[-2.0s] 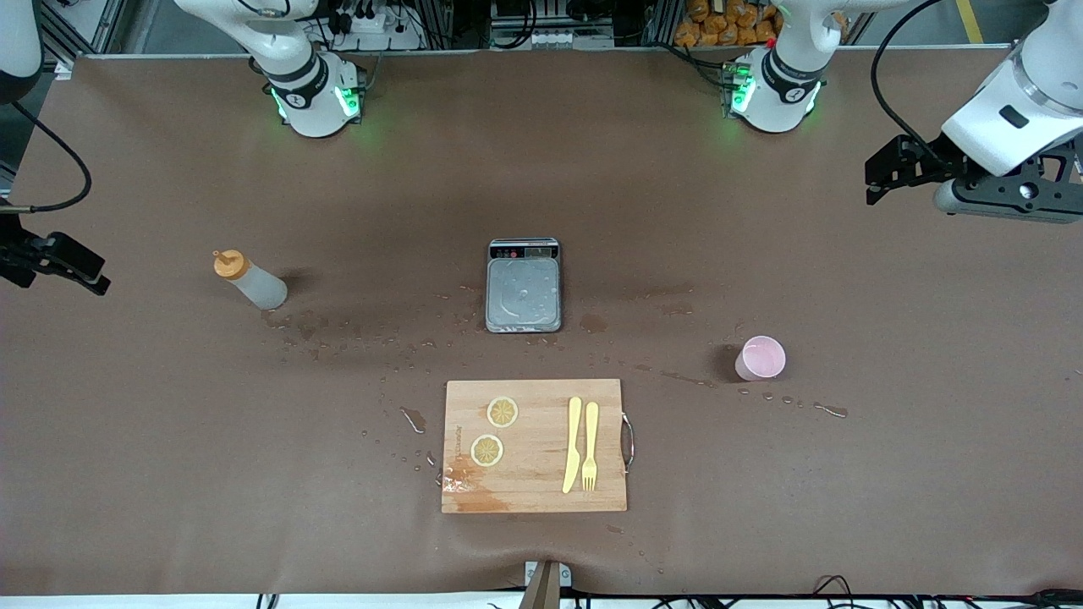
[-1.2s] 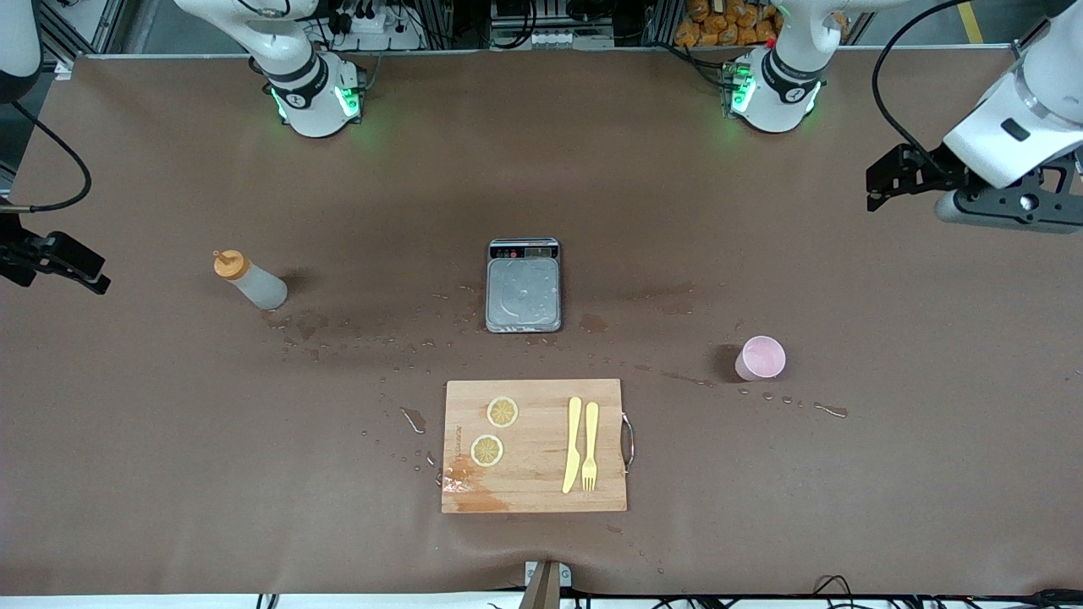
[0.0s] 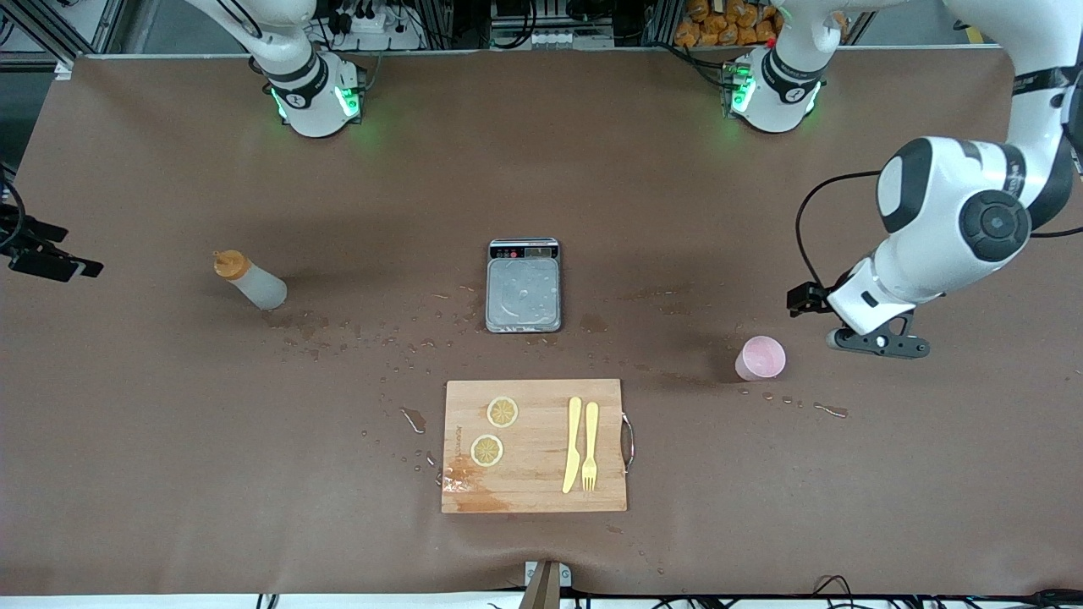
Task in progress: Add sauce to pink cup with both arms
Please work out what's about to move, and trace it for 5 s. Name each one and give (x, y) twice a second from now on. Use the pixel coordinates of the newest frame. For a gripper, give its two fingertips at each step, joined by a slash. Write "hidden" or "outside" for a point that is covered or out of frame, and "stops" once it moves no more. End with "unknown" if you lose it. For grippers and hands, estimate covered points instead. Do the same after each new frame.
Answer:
pink cup: (760, 359) (760, 359) (760, 359) (760, 358) (762, 361) (742, 367) (651, 338) (579, 306) (530, 289) stops
robot's left gripper: (795, 312)/(847, 319) (772, 341)/(820, 348) (764, 352)/(810, 359) (763, 355)/(795, 360) (776, 364)/(778, 365) (766, 378)/(768, 378) (667, 342)/(669, 342) (583, 303)/(584, 302) (542, 283)/(544, 283) (536, 293)/(544, 292) (516, 303)/(557, 298)
robot's right gripper: (67, 237)/(100, 269) (106, 231)/(111, 276) (145, 236)/(148, 283) (178, 251)/(179, 294) (221, 270)/(218, 310) (249, 270)/(246, 310) (263, 270)/(261, 308) (268, 277)/(266, 301) stops

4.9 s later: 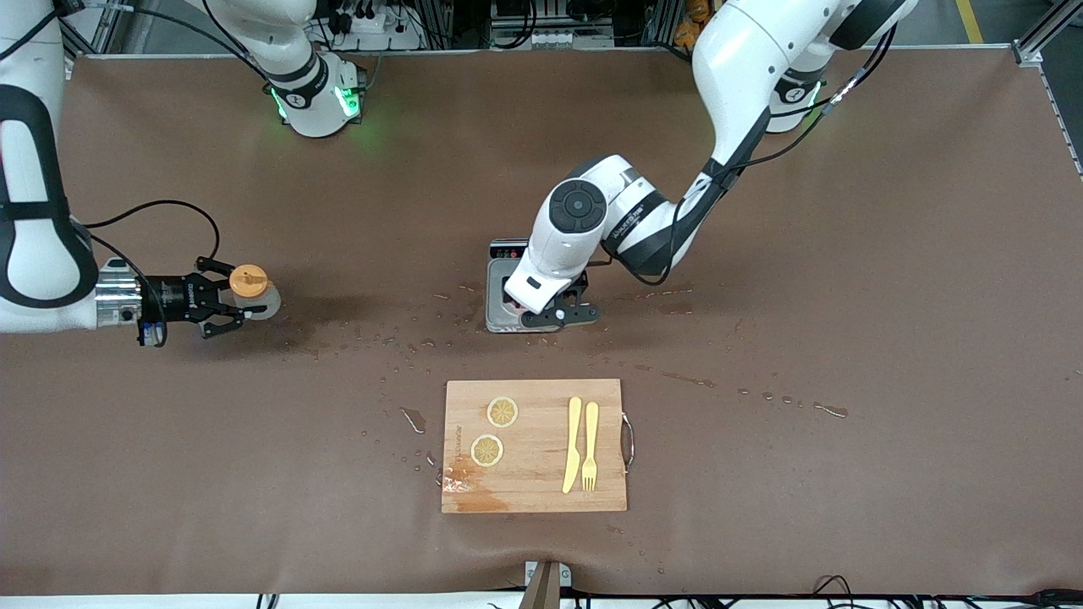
sauce bottle with orange cap: (255, 293) (282, 294) (316, 294) (366, 286) (407, 278) (426, 279) (446, 281) hidden hidden hidden (450, 289)
robot's left gripper: (518, 302)/(555, 298) (538, 309)/(588, 304) (645, 312)/(703, 309) (723, 295)/(787, 297) (823, 269)/(894, 273) (880, 224)/(954, 229) (891, 220)/(962, 225) stops
robot's right gripper: (263, 285)/(266, 307) (282, 284)/(285, 305) (311, 284)/(313, 307) (355, 275)/(355, 298) (393, 258)/(390, 280) (419, 253)/(416, 275) (414, 257)/(412, 277) stops

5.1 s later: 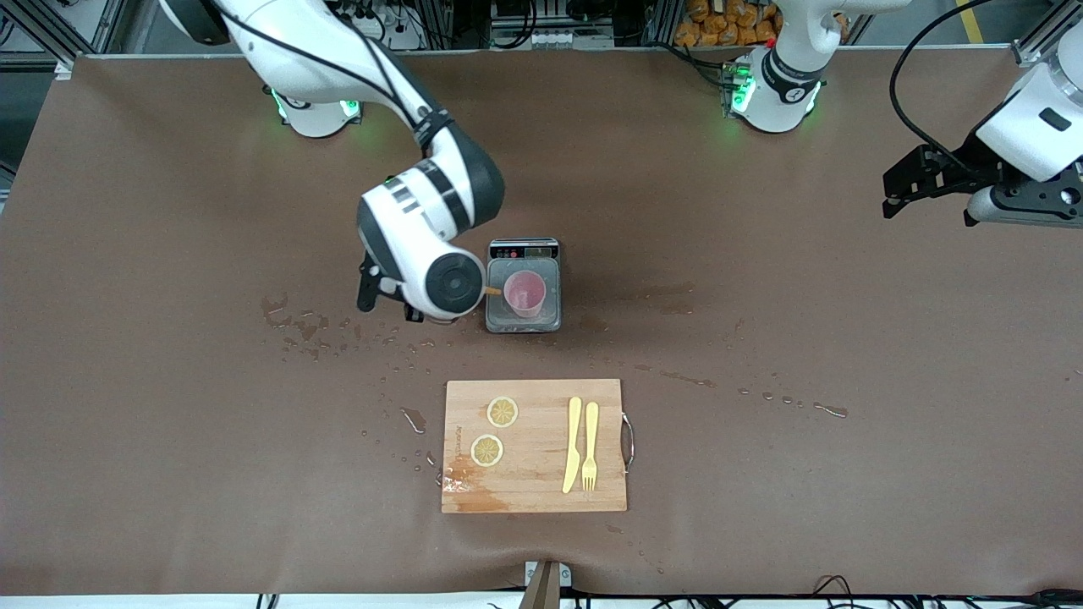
sauce bottle with orange cap: (450, 289) (408, 289) (340, 280) (271, 271) (240, 272) (253, 280) stops
robot's left gripper: (889, 213)/(963, 220) (889, 213)/(963, 219) (889, 213)/(963, 219) (887, 212)/(961, 219) (888, 213)/(961, 220) (887, 213)/(961, 220) (881, 211)/(955, 218) (876, 207)/(950, 214) (870, 197)/(943, 205) (849, 194)/(922, 201) (887, 197)/(955, 199)
robot's right gripper: (413, 267)/(409, 288) (379, 272)/(379, 295) (319, 268)/(324, 291) (255, 261)/(261, 283) (248, 265)/(253, 284) (266, 273)/(270, 290) (267, 277)/(272, 296) (256, 275)/(264, 311) (197, 284)/(211, 321) (148, 287)/(173, 323) (124, 286)/(161, 312)

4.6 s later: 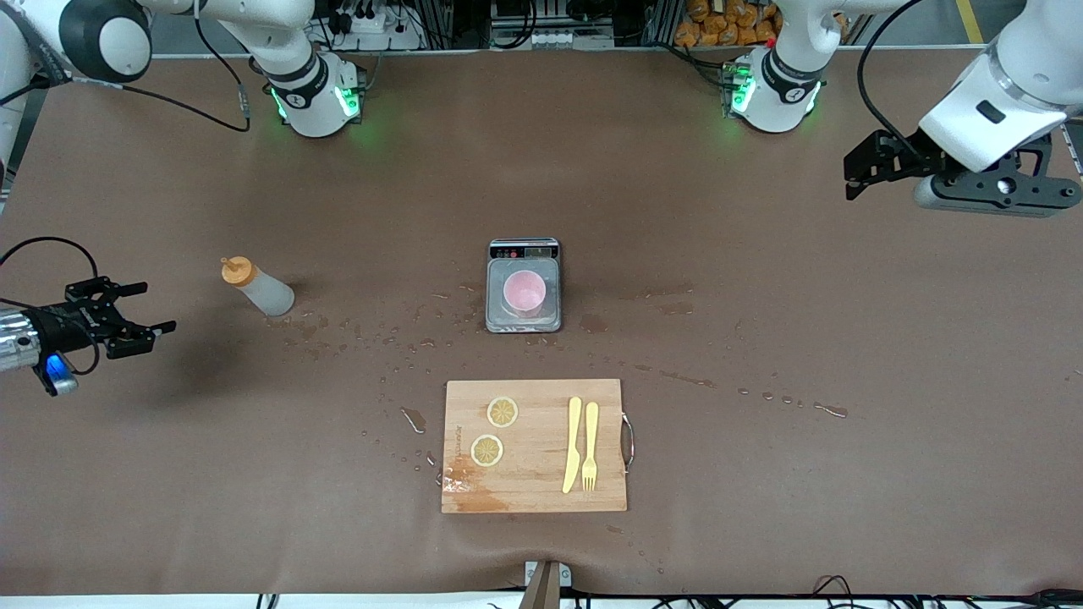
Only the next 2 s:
robot's left gripper: (853, 195)/(925, 201) (888, 197)/(955, 199) (878, 196)/(946, 199) (873, 194)/(942, 198) (880, 197)/(952, 199)
robot's right gripper: (147, 288)/(174, 323) (121, 286)/(161, 311) (91, 287)/(147, 300) (99, 256)/(161, 258) (76, 265)/(141, 267)

